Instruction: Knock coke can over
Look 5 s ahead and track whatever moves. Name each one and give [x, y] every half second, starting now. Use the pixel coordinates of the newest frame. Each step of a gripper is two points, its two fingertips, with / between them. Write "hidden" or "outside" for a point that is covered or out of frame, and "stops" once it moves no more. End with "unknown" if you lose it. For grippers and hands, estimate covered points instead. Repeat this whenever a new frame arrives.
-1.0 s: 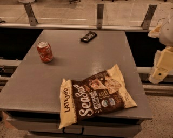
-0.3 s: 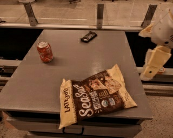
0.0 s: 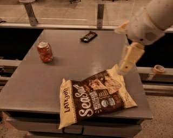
red coke can: [45, 52] [45, 52] [45, 52] [45, 52] [45, 52] [45, 52] [45, 52] [46, 51] [54, 44] [63, 34] [70, 34]
robot gripper: [121, 73]/[115, 31] [100, 69]/[96, 24] [78, 66]/[77, 22] [60, 64]/[62, 24] [49, 63]/[56, 28] [39, 62]/[49, 33] [35, 60]/[46, 36] [35, 56]/[43, 40] [41, 46]/[46, 34] [52, 37]/[56, 25] [61, 41]/[62, 26]

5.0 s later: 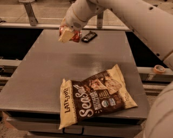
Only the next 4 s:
red coke can: [70, 34] [68, 46] [66, 53] [64, 57] [63, 58] stops
robot gripper: [61, 41]/[62, 26] [61, 55]/[59, 39] [60, 63]/[57, 46] [58, 67]/[55, 49] [60, 72]/[52, 50] [62, 70]/[53, 43] [64, 67]/[57, 35] [79, 49]/[78, 18] [101, 26]/[104, 0]

